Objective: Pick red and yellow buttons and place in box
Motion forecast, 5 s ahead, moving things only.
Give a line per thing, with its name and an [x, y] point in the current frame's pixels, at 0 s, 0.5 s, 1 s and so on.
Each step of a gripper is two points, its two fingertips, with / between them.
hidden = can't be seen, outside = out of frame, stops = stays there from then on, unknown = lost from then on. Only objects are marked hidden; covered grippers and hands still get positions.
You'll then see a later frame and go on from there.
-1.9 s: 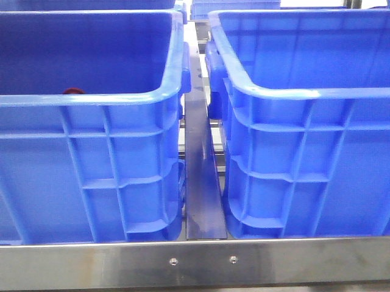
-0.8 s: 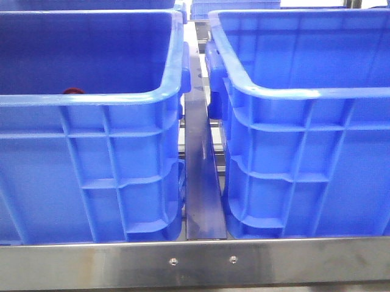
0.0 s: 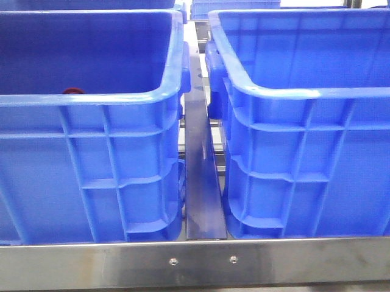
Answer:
left gripper: outside outside [0, 119]/[21, 114] [0, 122]/[18, 119] [30, 102]/[46, 97] [80, 67]/[95, 57] [130, 32]/[144, 18] [150, 19]/[163, 2] stops

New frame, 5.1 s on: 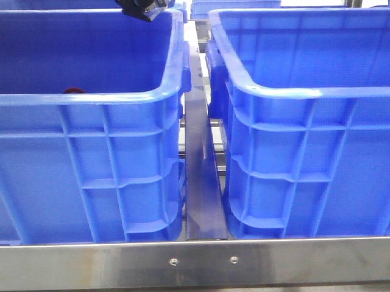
yellow mushroom push button: [156, 5] [156, 5] [156, 4] [197, 4] [245, 10] [276, 42] [307, 75] [313, 84] stops
left gripper: [149, 20]/[163, 3] [149, 20]/[163, 3] [149, 19]/[163, 2] outside outside outside outside outside outside outside [2, 44]/[74, 47]
right gripper: outside outside outside outside outside outside [299, 75]/[324, 71] [300, 75]/[328, 70] [304, 52]/[342, 47] outside outside

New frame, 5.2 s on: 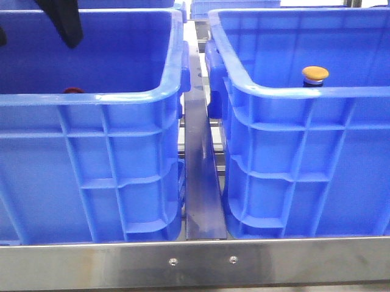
red mushroom push button: [74, 101] [74, 101] [74, 101] [76, 101] [95, 86] [136, 48] [171, 18] [181, 19] [181, 19] [181, 18] [236, 11]
left gripper: [2, 44]/[74, 47] [26, 105]/[91, 97] [39, 123]/[101, 118] [45, 121]/[87, 116] [70, 105]/[97, 97] [122, 70]/[142, 51] [167, 42]/[180, 14] [175, 43]/[191, 12] [175, 43]/[191, 12] [176, 41]/[191, 11] [154, 31]/[192, 12]

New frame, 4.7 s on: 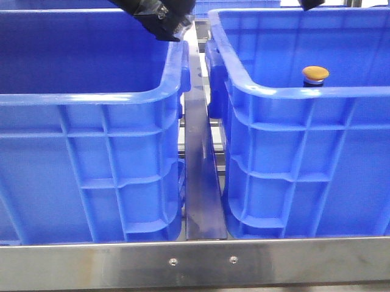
red mushroom push button: [181, 18] [273, 7] [375, 46] [375, 59] [375, 72] [374, 83] stops
left gripper: [177, 41]/[191, 10] [139, 24]/[193, 13] [140, 24]/[191, 14] [140, 23]/[192, 13] [141, 22]/[193, 12] [142, 19]/[192, 9] [115, 11]/[153, 3] [0, 0]/[24, 2] outside outside outside
right gripper: outside outside [374, 17]/[389, 17] [365, 39]/[389, 39] [356, 60]/[389, 60] [354, 68]/[389, 68] [378, 32]/[389, 30] outside outside outside outside

